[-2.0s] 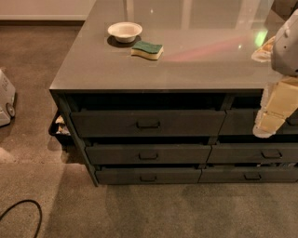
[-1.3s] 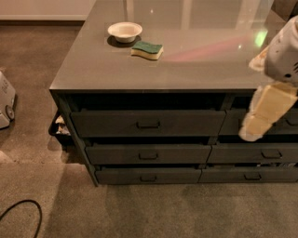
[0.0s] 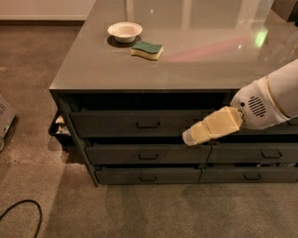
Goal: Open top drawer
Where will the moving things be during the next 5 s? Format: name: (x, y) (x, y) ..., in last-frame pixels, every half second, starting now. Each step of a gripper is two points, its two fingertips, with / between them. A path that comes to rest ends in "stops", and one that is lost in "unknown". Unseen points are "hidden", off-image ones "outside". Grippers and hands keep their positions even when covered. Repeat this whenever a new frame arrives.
robot gripper: (185, 139)/(184, 135) (172, 127)/(173, 124) (155, 111)/(156, 109) (151, 108)/(152, 106) (147, 105)/(149, 104) (145, 102)/(147, 101) (147, 98)/(149, 97) (151, 98)/(153, 98) (155, 103)/(158, 102) (161, 106)/(165, 104) (163, 112)/(167, 109)

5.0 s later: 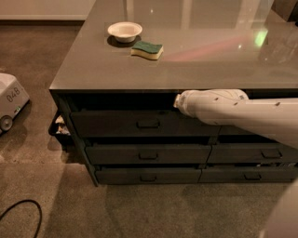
gray drawer: (148, 122) (148, 122) (148, 122) (148, 123) (148, 123) (148, 124) (148, 125) (148, 129) (148, 132) (148, 135) (149, 137)
robot gripper: (163, 112)/(167, 109) (160, 111)/(164, 109) (157, 112)/(161, 109) (156, 112)/(159, 110) (154, 113)/(158, 111) (153, 114)/(157, 112) (153, 116)/(156, 113) (155, 121)/(158, 118) (158, 126)/(161, 123) (158, 129)/(162, 126) (160, 131)/(163, 128)

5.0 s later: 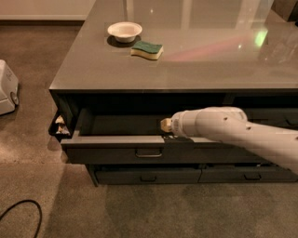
gray drawer: (149, 137) (149, 137) (149, 138) (149, 138) (149, 139) (149, 140) (149, 144) (149, 151) stops
robot gripper: (160, 131)/(163, 128) (165, 132)/(168, 129) (166, 135)/(170, 133) (166, 140)/(169, 137) (165, 142)/(168, 140) (163, 144)/(167, 141) (160, 147)/(162, 145) (157, 152)/(159, 150) (156, 152)/(158, 150) (157, 153)/(160, 151) (162, 157)/(165, 155)

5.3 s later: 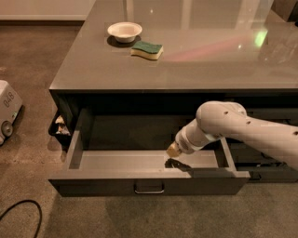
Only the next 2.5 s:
gray drawer: (149, 153) (149, 155) (149, 157) (149, 158) (149, 159) (150, 166)
robot gripper: (165, 160)/(169, 158) (173, 170)/(177, 168) (185, 177)/(188, 174) (191, 179)/(195, 176) (187, 183)/(190, 180) (191, 190)/(193, 187)

